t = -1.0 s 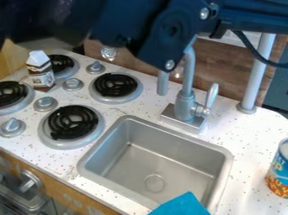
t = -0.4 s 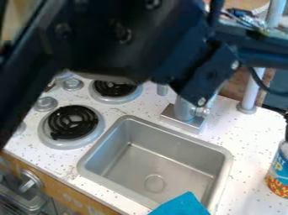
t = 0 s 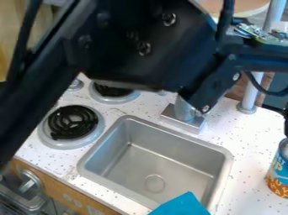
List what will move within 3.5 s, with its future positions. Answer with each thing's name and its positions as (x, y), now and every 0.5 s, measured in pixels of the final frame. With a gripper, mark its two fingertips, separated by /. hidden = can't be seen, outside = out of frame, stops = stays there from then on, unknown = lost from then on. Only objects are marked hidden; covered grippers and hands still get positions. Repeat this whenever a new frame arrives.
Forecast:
blue soup can: (285, 169) (285, 169) (285, 169) (284, 169) (281, 175) (275, 189) (273, 201) (272, 210)
black robot gripper: (286, 136)/(286, 153) outside outside outside (285, 145)/(286, 169) (278, 157)/(286, 181) (279, 167)/(286, 192) (282, 175)/(286, 200)

